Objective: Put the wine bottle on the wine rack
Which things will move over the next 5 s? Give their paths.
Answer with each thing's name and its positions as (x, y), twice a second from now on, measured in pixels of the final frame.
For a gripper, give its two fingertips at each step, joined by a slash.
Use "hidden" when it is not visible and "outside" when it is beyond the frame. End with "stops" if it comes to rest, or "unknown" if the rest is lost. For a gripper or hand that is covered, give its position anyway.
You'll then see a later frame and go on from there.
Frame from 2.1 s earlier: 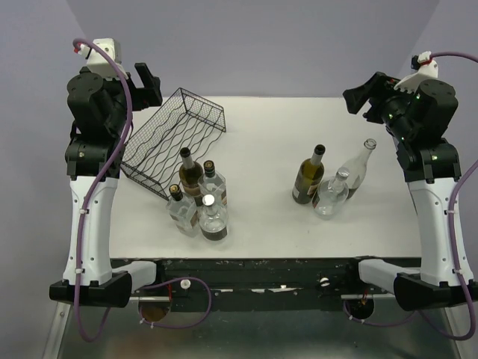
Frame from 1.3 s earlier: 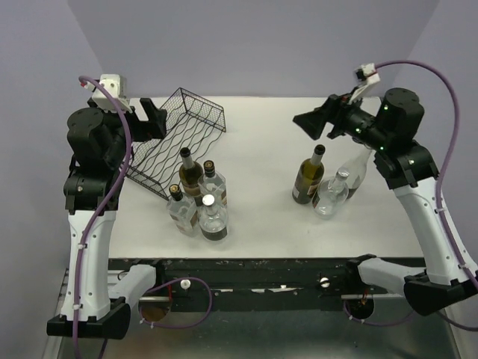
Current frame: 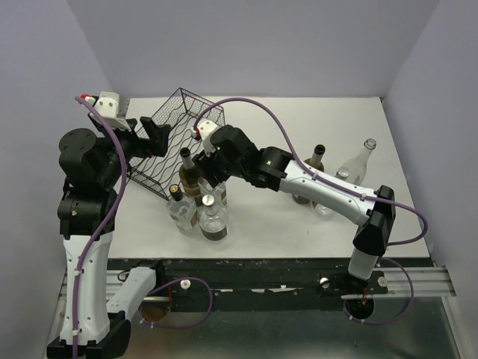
clear square glass bottle: (213, 188) (214, 188) (222, 183) (261, 161) (275, 157) (279, 162) (277, 163) (274, 151) (274, 141) (275, 142) (272, 147)
robot's left gripper: (137, 119)/(169, 124) (137, 119)/(169, 124) (140, 120)/(172, 126) (205, 122)/(224, 144) (244, 131)/(260, 154) (257, 149)/(268, 175) (267, 165)/(271, 193) (264, 155)/(272, 174) (254, 143)/(263, 164) (254, 123)/(258, 145) (262, 125)/(261, 144)
robot's right gripper: (203, 175)/(215, 162) (207, 171)/(213, 165) (212, 167)/(219, 161) (264, 138)/(272, 135) (282, 124)/(291, 122) (291, 133)/(300, 131) (286, 138)/(294, 136) (291, 128)/(299, 127) (303, 140)/(327, 133) (318, 151)/(343, 142) (297, 165)/(322, 151)

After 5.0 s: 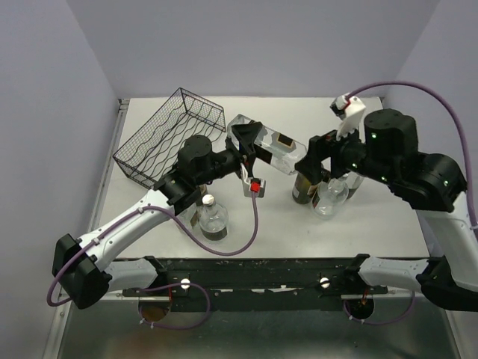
clear square glass bottle: (272, 147) (272, 147) (270, 150) (272, 142) (268, 135) (249, 135) (246, 141) (250, 146) (252, 150) (246, 155) (238, 152)
black wire wine rack: (171, 141) (171, 141) (171, 141) (171, 141) (171, 141) (171, 141) (171, 141) (171, 141) (172, 141) (180, 143) (184, 144)
robot's left gripper: (262, 125)/(261, 144) (265, 126)/(262, 142) (266, 128)/(262, 144) (267, 123)/(263, 144) (255, 113)/(258, 136) (177, 92)/(214, 112) (128, 124)/(157, 116) (117, 172)/(135, 154) (130, 171)/(133, 167) (138, 167)/(140, 165) (142, 166)/(144, 164)
robot's right gripper: (297, 165)/(322, 151) (291, 186)/(309, 173) (294, 189)/(301, 184) (294, 188)/(301, 183) (289, 169)/(297, 165) (267, 165)/(274, 161) (260, 171)/(267, 167) (266, 175)/(273, 171) (268, 178)/(275, 174) (263, 180)/(269, 176) (259, 185)/(265, 181)

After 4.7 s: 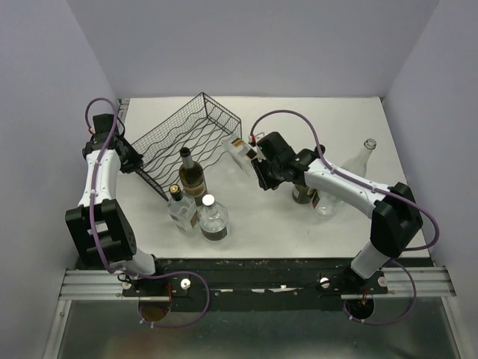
clear square glass bottle: (243, 158) (236, 149) (228, 141) (221, 134) stops
robot's left gripper: (140, 167)/(142, 165) (142, 165)/(144, 164) (142, 165)/(144, 163) (141, 163)/(143, 162) (140, 161)/(142, 159) (139, 159)/(141, 157) (129, 151)/(143, 139) (123, 140)/(143, 127) (126, 137)/(147, 125) (125, 133)/(146, 121) (129, 132)/(149, 121)
robot's right gripper: (261, 184)/(267, 180) (253, 182)/(259, 178) (239, 171)/(246, 169) (231, 164)/(237, 161) (229, 162)/(237, 159) (225, 154)/(243, 147) (226, 130)/(247, 120) (204, 156)/(221, 139) (184, 161)/(199, 146) (177, 163)/(188, 152) (181, 155)/(188, 149)

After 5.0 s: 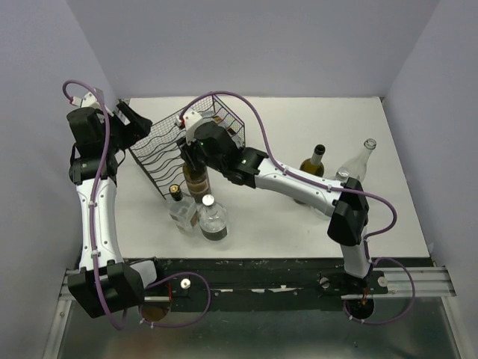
olive-brown wine bottle: (196, 175) (226, 167) (257, 170) (273, 168) (280, 164) (279, 158) (275, 153) (271, 154) (269, 162) (264, 160) (263, 160)
robot's left gripper: (130, 132)/(150, 121) (156, 124)/(176, 119) (217, 127)/(232, 139) (256, 144)/(264, 169) (275, 155)/(281, 180) (281, 163)/(285, 186) (268, 149)/(276, 174) (257, 132)/(263, 159) (259, 132)/(257, 155) stops
robot's right gripper: (183, 154)/(189, 149) (214, 142)/(222, 136) (259, 133)/(268, 129) (273, 137)/(282, 133) (284, 129)/(293, 125) (288, 127)/(296, 123) (293, 134)/(316, 122) (314, 139)/(340, 126) (284, 171)/(303, 158) (279, 192)/(297, 178) (276, 196)/(291, 185)

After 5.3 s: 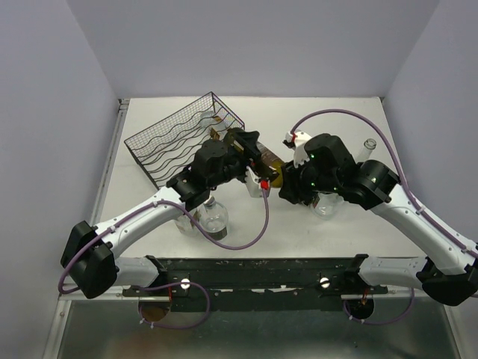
olive-brown wine bottle: (263, 162) (263, 162) (269, 151) (272, 146) (259, 160) (244, 179) (233, 179) (223, 171) (219, 167) (207, 158) (200, 147)
robot's left gripper: (258, 134)/(255, 156) (258, 134)/(255, 156) (257, 128)/(255, 153) (239, 120)/(245, 145) (177, 92)/(206, 106) (144, 107)/(177, 107) (143, 125)/(176, 125) (148, 129)/(180, 131) (148, 129)/(181, 132) (156, 126)/(188, 132) (163, 126)/(194, 133)
robot's right gripper: (280, 194)/(288, 189) (281, 193)/(288, 188) (285, 186)/(293, 182) (287, 181)/(296, 178) (274, 193)/(281, 189) (260, 205)/(266, 202) (248, 204)/(255, 202) (236, 198)/(243, 196) (232, 194)/(239, 192) (216, 183)/(223, 182) (206, 174)/(213, 172)

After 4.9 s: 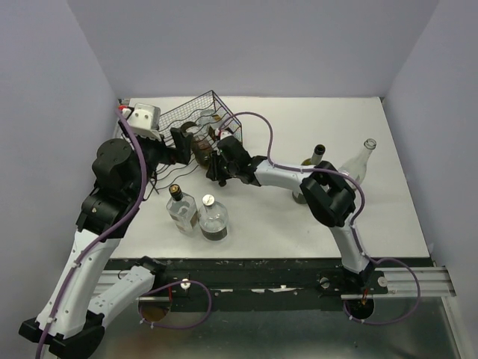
clear square glass bottle: (182, 212) (182, 212) (182, 212) (182, 212) (182, 212) (182, 212) (182, 212) (182, 212) (187, 201) (198, 179) (225, 153)
robot's left gripper: (160, 126)/(192, 133) (165, 121)/(197, 128) (166, 118)/(198, 126) (163, 121)/(195, 130) (162, 130)/(193, 139) (146, 132)/(179, 139) (108, 141)/(146, 141) (109, 144)/(146, 145) (106, 143)/(144, 145) (114, 142)/(151, 146) (153, 134)/(184, 143)
robot's right gripper: (207, 175)/(214, 174) (203, 171)/(209, 169) (197, 169)/(211, 167) (196, 165)/(213, 161) (209, 155)/(228, 149) (204, 176)/(216, 160) (179, 201)/(189, 179) (169, 200)/(176, 185) (168, 185)/(173, 178) (179, 167)/(185, 160) (220, 125)/(228, 120)

